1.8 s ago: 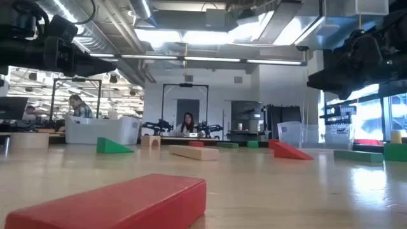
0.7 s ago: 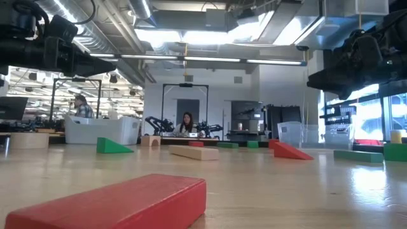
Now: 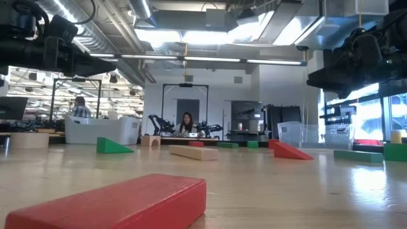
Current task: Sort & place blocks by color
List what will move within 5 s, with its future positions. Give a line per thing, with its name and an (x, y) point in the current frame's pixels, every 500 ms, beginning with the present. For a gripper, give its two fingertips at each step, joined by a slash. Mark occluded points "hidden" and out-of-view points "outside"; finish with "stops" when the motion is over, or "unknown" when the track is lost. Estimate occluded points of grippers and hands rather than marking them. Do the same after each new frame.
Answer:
robot's right gripper: (307, 78)/(306, 83) (306, 66)/(305, 72) (310, 46)/(310, 47) (318, 60)/(318, 60) (310, 74)/(315, 80) (301, 86)/(309, 94) (288, 94)/(291, 102) (291, 111)/(294, 118) (283, 129)/(288, 135) (283, 129)/(289, 135) (278, 130)/(287, 135)

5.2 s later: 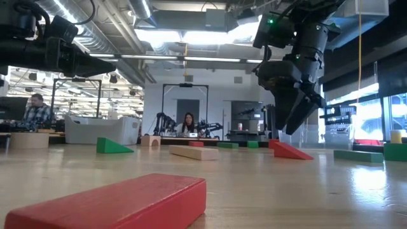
red wedge block: (291, 151) (292, 150) (294, 149) (289, 134) (288, 105) (295, 95) (302, 109) (303, 126) (298, 141) (297, 144) (297, 144)
robot's left gripper: (115, 69)/(113, 67) (115, 69)/(113, 68) (115, 69)/(113, 67) (114, 62)/(113, 60) (104, 46)/(104, 45) (114, 56)/(113, 54) (120, 49)/(120, 47) stops
robot's right gripper: (278, 131)/(288, 135) (278, 155)/(288, 157) (281, 160)/(287, 161) (280, 146)/(284, 146) (281, 109)/(285, 109) (287, 100)/(292, 99) (294, 116)/(299, 115) (297, 126)/(302, 126) (293, 126)/(300, 125) (267, 109)/(273, 111) (236, 87)/(235, 92)

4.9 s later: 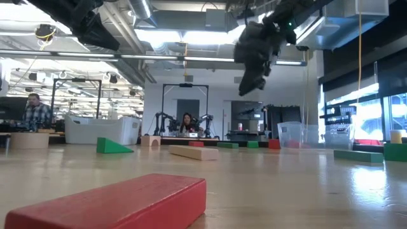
rounded natural wood block: (29, 141) (29, 141) (29, 141) (29, 141) (29, 141) (29, 141) (29, 141) (25, 141) (48, 128) (89, 102) hidden
robot's left gripper: (119, 50)/(120, 48) (121, 48)/(120, 46) (89, 41)/(90, 34) (45, 82)/(54, 77) (55, 107)/(66, 104) (43, 119)/(55, 120) (33, 126)/(43, 131) (23, 145)/(32, 150) (34, 146)/(38, 147) (104, 99)/(107, 99) (111, 113)/(114, 113)
robot's right gripper: (239, 90)/(239, 95) (222, 82)/(221, 84) (219, 80)/(219, 82) (219, 80)/(219, 82) (219, 81)/(219, 83) (220, 83)/(220, 84) stops

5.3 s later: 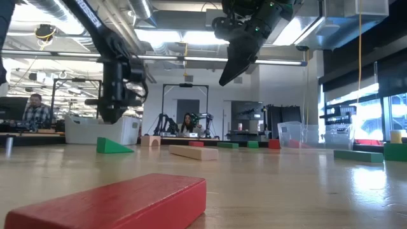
robot's left gripper: (112, 131)/(115, 131) (111, 134)/(118, 135) (122, 99)/(128, 99) (121, 59)/(125, 56) (109, 52)/(113, 49) (105, 51)/(108, 47) (98, 44)/(100, 40) (96, 40)/(98, 36) (95, 40)/(97, 37) stops
robot's right gripper: (220, 84)/(221, 86) (220, 84)/(221, 86) (219, 83)/(221, 85) (215, 77)/(219, 83) (215, 71)/(217, 78) (215, 70)/(217, 76) (200, 48)/(203, 61) (221, 50)/(226, 60) (238, 52)/(250, 60) (203, 87)/(218, 96) (193, 121)/(209, 127)

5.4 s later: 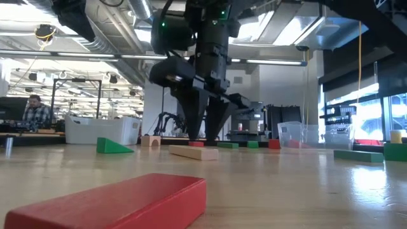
long natural wood block: (193, 153) (193, 152) (192, 152) (190, 152) (189, 152) (187, 152) (173, 131) (154, 91) (142, 66) stops
robot's left gripper: (94, 41)/(95, 38) (94, 41)/(95, 38) (94, 41)/(95, 38) (93, 41)/(94, 39) (90, 44)/(91, 41) (89, 44)/(92, 41) (93, 35)/(96, 26) (94, 30)/(99, 19) (110, 44)/(114, 35) (121, 54)/(126, 46) (131, 60)/(135, 52)
robot's right gripper: (194, 140)/(210, 144) (195, 158)/(210, 160) (193, 158)/(208, 159) (194, 158)/(206, 159) (194, 158)/(205, 159) (194, 159)/(204, 159) (178, 137)/(186, 135) (162, 91)/(169, 89) (151, 75)/(158, 73) stops

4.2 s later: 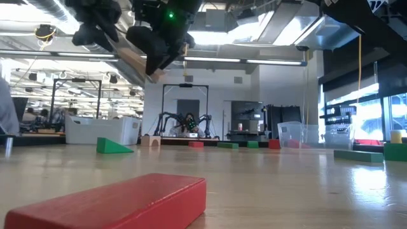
long natural wood block: (141, 64) (142, 64) (142, 63) (133, 73) (124, 84) (118, 90) hidden hidden hidden hidden hidden
robot's left gripper: (114, 50)/(118, 42) (125, 55)/(129, 46) (133, 60)/(135, 55) (134, 62)/(136, 60) (125, 71)/(127, 70) (115, 95)/(117, 95) (116, 113)/(119, 114) (114, 110)/(119, 111) (119, 80)/(121, 75) (78, 53)/(71, 42) outside
robot's right gripper: (150, 74)/(157, 72) (152, 73)/(158, 71) (152, 73)/(158, 71) (148, 74)/(157, 71) (157, 40)/(167, 42) (175, 30)/(183, 32) (176, 31)/(184, 33) (180, 34)/(188, 36) (213, 45)/(218, 50) stops

